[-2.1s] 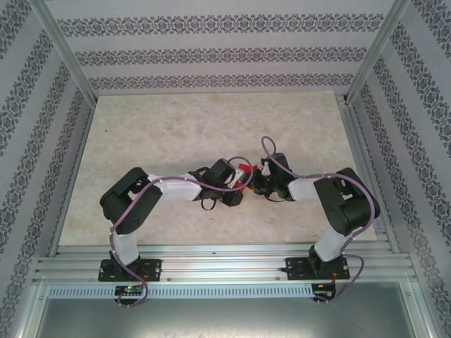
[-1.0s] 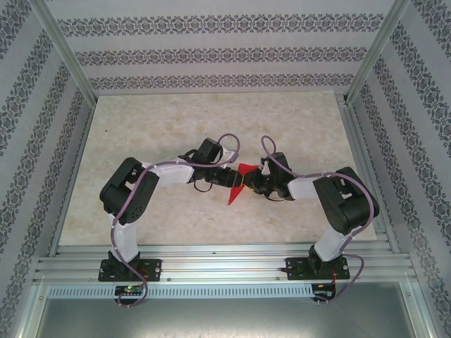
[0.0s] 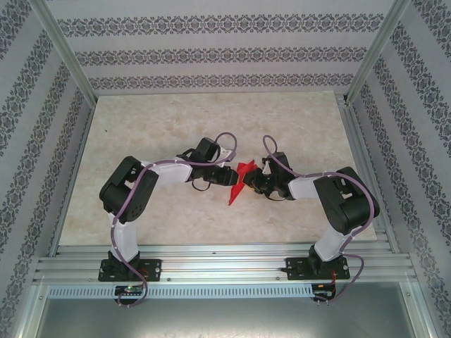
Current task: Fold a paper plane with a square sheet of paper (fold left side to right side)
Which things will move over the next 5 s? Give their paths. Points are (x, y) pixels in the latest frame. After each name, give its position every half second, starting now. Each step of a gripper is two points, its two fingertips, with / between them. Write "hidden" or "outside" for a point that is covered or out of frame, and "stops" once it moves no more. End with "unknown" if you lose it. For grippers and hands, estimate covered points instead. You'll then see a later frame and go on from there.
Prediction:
robot's left gripper: (235, 181)/(238, 181) (229, 173)/(237, 174) (235, 177)/(237, 177) (232, 189)/(238, 190) (231, 192)/(241, 196) (234, 191)/(241, 195) (236, 193)/(240, 195) (239, 193)/(240, 193) stops

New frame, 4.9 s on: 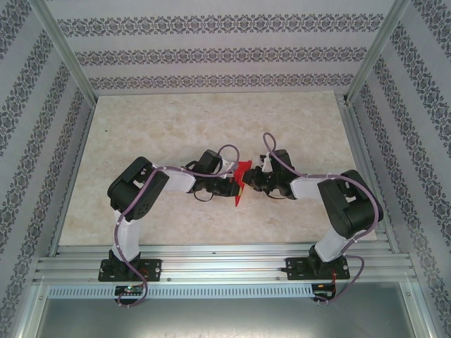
robot's left gripper: (240, 193)/(240, 193) (240, 193)/(240, 193) (239, 193)/(241, 193) (228, 181)/(232, 180) (232, 177)/(236, 176) (233, 178)/(236, 177) (230, 180)/(234, 179) (234, 181)/(236, 181) (235, 180)/(235, 180) stops
robot's right gripper: (241, 180)/(243, 181) (239, 180)/(240, 182) (239, 181)/(241, 183) (239, 181)/(241, 183) (239, 181)/(241, 183) (239, 181)/(241, 183) (239, 181)/(241, 183) (239, 181)/(241, 183) (242, 176)/(244, 178) (230, 189)/(233, 191) (230, 192)/(233, 194)

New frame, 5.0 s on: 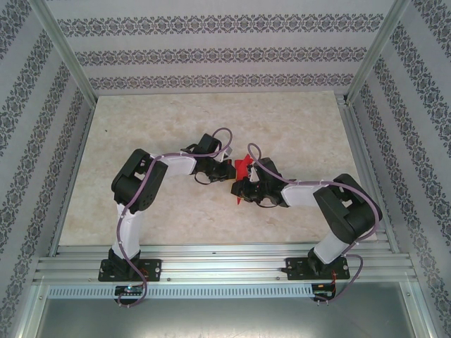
robot's left gripper: (236, 178)/(236, 178) (236, 178)/(237, 178) (238, 177)/(238, 177) (239, 177)/(240, 177) (239, 177)/(240, 177) (240, 177)/(240, 177) (240, 177)/(240, 177) (240, 177)/(242, 176) (236, 181)/(237, 181) (246, 187)/(246, 187) (245, 194)/(247, 194)
robot's right gripper: (230, 192)/(233, 194) (231, 193)/(234, 194) (234, 194)/(237, 196) (235, 196)/(237, 197) (236, 205)/(239, 206) (245, 173)/(247, 174) (244, 174)/(246, 175) (246, 177)/(248, 178) stops

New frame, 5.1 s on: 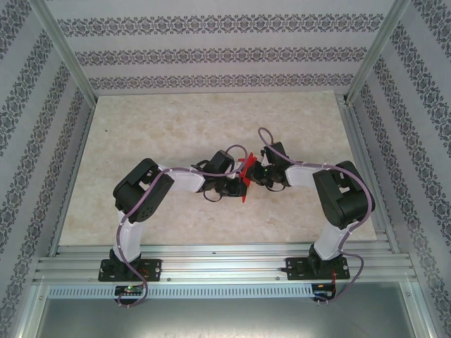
robot's left gripper: (246, 194)/(247, 194) (245, 194)/(246, 194) (245, 195)/(246, 195) (246, 192)/(247, 192) (246, 191)/(247, 191) (247, 191)/(247, 191) (246, 191)/(248, 191) (246, 193)/(247, 193) (245, 202)/(246, 203) (231, 197)/(234, 198) (198, 165)/(204, 164)
robot's right gripper: (246, 176)/(248, 177) (242, 177)/(243, 178) (244, 176)/(245, 177) (246, 170)/(248, 171) (252, 161)/(253, 161) (264, 146)/(266, 146) (254, 153)/(255, 154) (247, 166)/(248, 167) (246, 167)/(248, 168) (252, 157)/(256, 158) (237, 159)/(249, 158)

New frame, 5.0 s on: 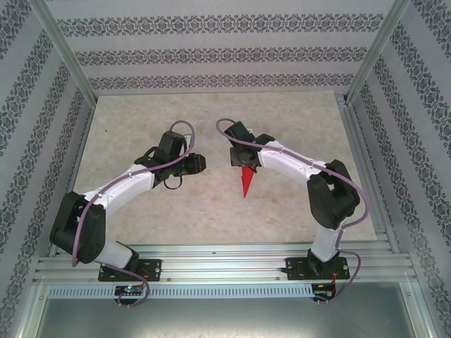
red folded paper: (249, 171) (251, 172) (252, 173) (250, 173) (250, 173) (251, 173) (253, 174) (256, 175) (259, 176) (263, 175) (269, 174)
robot's left gripper: (198, 165)/(205, 164) (192, 169)/(198, 168) (189, 170)/(198, 168) (175, 169)/(193, 166) (174, 171)/(192, 168) stops
robot's right gripper: (238, 158)/(249, 158) (251, 169)/(259, 167) (262, 168)/(271, 167) (230, 168)/(241, 166) (236, 178)/(245, 175) (241, 181)/(249, 178) (244, 181)/(249, 179) (253, 180)/(254, 180) (260, 182)/(260, 182) (264, 183)/(266, 183) (272, 178)/(272, 178)

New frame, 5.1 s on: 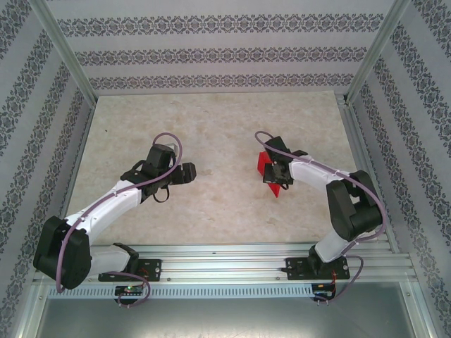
red folded paper: (271, 173) (275, 173) (275, 172) (268, 157) (260, 138) stops
robot's left gripper: (172, 174)/(192, 171) (173, 173)/(192, 171) (173, 174)/(192, 171) (168, 171)/(191, 169) (160, 166)/(185, 164) (160, 167)/(184, 165) (160, 167)/(185, 165) (160, 168)/(185, 166) (160, 168)/(185, 165) (139, 159)/(165, 154) (119, 156)/(145, 148)
robot's right gripper: (273, 178)/(273, 178) (275, 178)/(276, 178) (273, 180)/(276, 181) (271, 173)/(271, 173) (258, 144)/(258, 144) (254, 144)/(255, 144) (255, 145)/(258, 145) (254, 146)/(258, 146) (256, 139)/(261, 138) (280, 136)/(290, 137) (308, 155)/(334, 163)

